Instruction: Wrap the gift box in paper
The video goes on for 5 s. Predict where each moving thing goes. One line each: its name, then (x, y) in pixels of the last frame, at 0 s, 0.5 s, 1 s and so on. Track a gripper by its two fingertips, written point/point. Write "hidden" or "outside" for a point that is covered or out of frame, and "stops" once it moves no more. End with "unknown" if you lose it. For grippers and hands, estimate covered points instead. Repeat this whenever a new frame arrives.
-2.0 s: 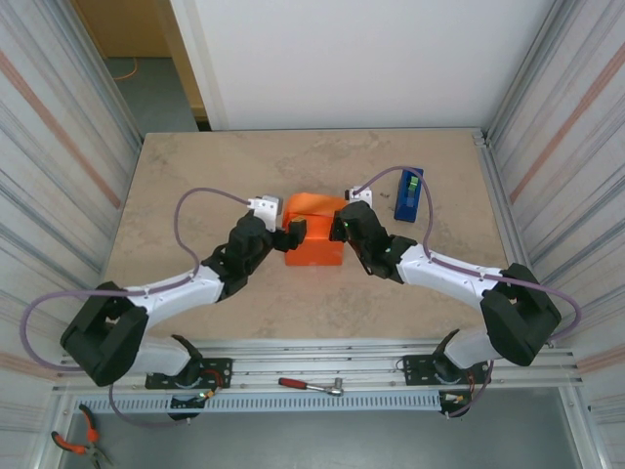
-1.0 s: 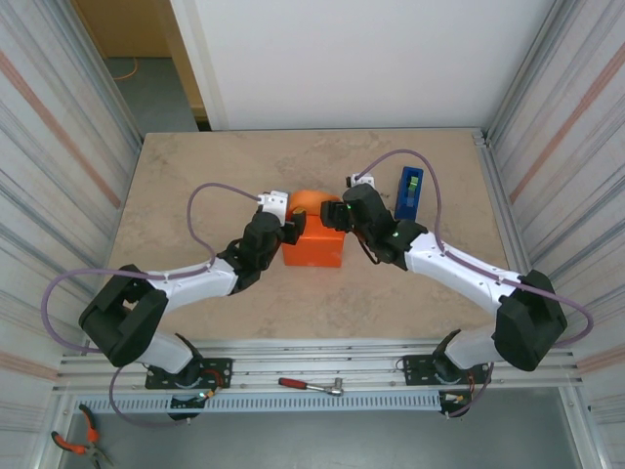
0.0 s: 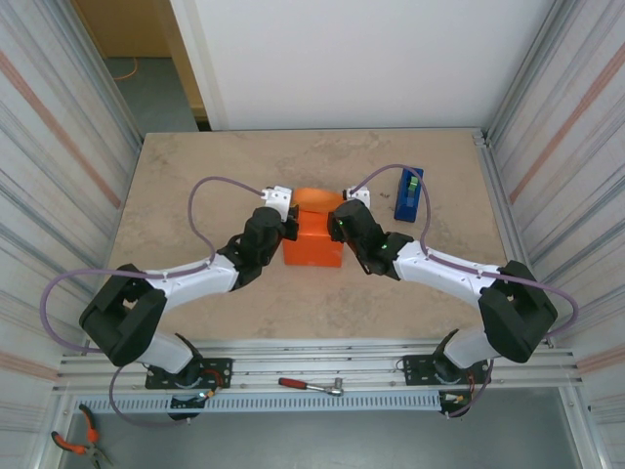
robot's left gripper: (286, 200)/(292, 202) (293, 201)/(294, 202) (293, 197)/(299, 200) (267, 163)/(285, 171) (294, 184)/(306, 193) (297, 190)/(298, 191) (278, 188)/(291, 195) (274, 204)/(294, 212) (279, 206)/(300, 213) stops

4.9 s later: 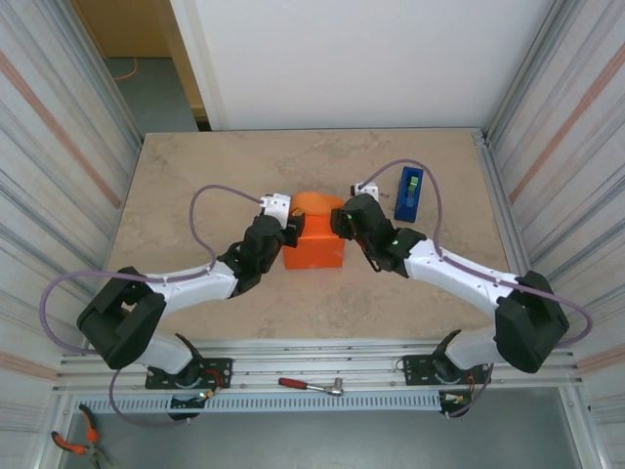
robot's left gripper: (281, 206)/(299, 210) (293, 205)/(294, 205) (297, 201)/(297, 202) (297, 206)/(298, 207) (257, 193)/(281, 195) (277, 209)/(301, 214) stops
robot's right gripper: (338, 212)/(356, 212) (339, 212)/(340, 212) (342, 208)/(343, 208) (343, 214)/(344, 214) (344, 216)/(345, 216) (344, 216)/(345, 216) (341, 217)/(351, 218) (337, 202)/(362, 204) (343, 210)/(346, 210) (337, 208)/(351, 208) (335, 211)/(358, 211)

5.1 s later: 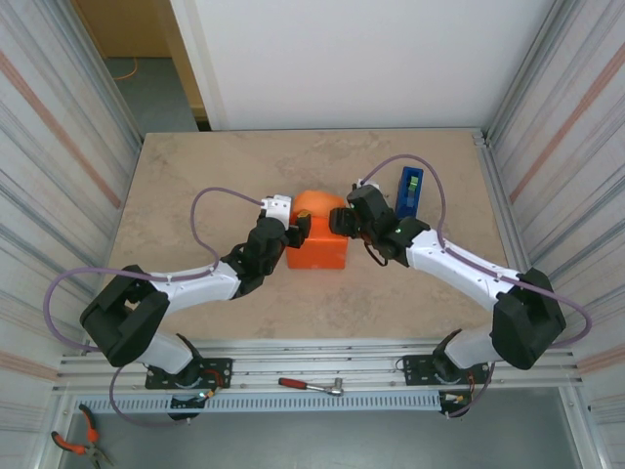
robot's right gripper: (336, 216)/(359, 217) (338, 220)/(357, 221) (372, 205)/(373, 206) (356, 213)/(357, 213) (347, 217)/(347, 217) (347, 214)/(348, 214) (340, 218)/(341, 218) (337, 220)/(338, 220) (343, 218)/(344, 218) (349, 210)/(350, 210) (337, 215)/(337, 215)

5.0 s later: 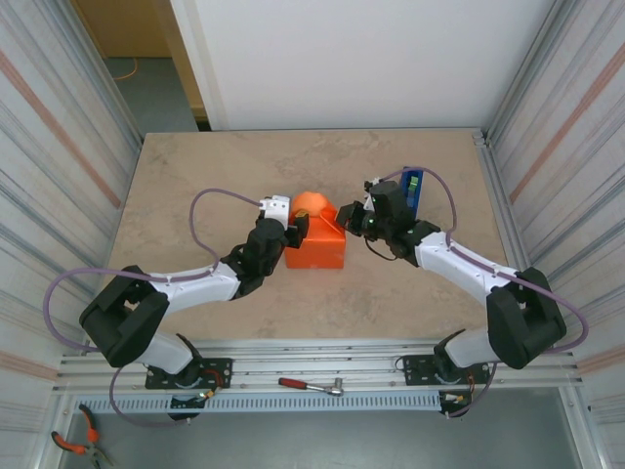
robot's left gripper: (280, 208)/(302, 212) (280, 208)/(301, 212) (278, 210)/(300, 214) (258, 198)/(281, 200) (259, 204)/(263, 203) (286, 206)/(289, 206) (297, 218)/(299, 218) (303, 220)/(306, 221) (302, 218)/(309, 219) stops
robot's right gripper: (336, 215)/(337, 215) (324, 219)/(325, 219) (324, 223)/(324, 223) stops

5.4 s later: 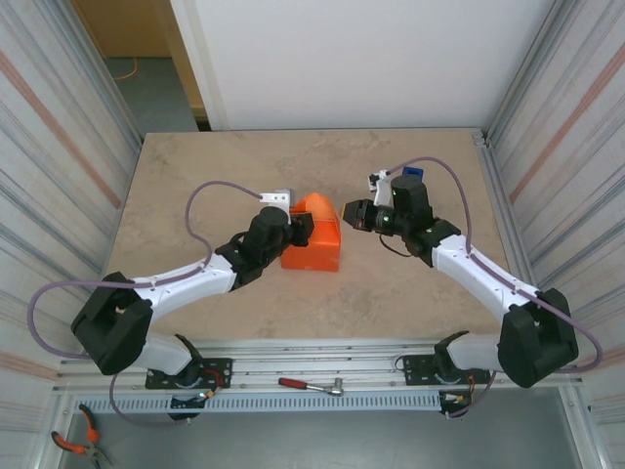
robot's right gripper: (340, 210)/(341, 210) (330, 223)/(330, 223) (325, 226)/(326, 226) (325, 227)/(325, 227) (325, 229)/(325, 229) (347, 196)/(348, 196) (320, 199)/(320, 199) (308, 213)/(308, 214) (314, 214)/(314, 214) (321, 215)/(321, 216) (321, 217)/(322, 217)

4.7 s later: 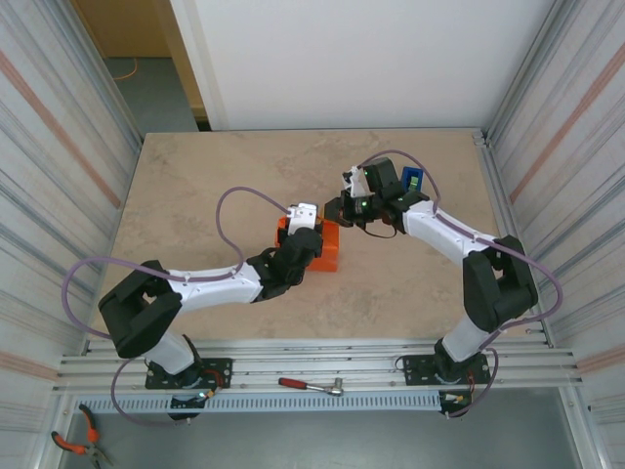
robot's left gripper: (302, 220)/(316, 223) (303, 221)/(317, 224) (303, 213)/(317, 216) (272, 180)/(284, 179) (295, 194)/(301, 194) (299, 210)/(303, 210) (300, 212)/(303, 213) (300, 222)/(303, 222) (298, 229)/(301, 229) stops

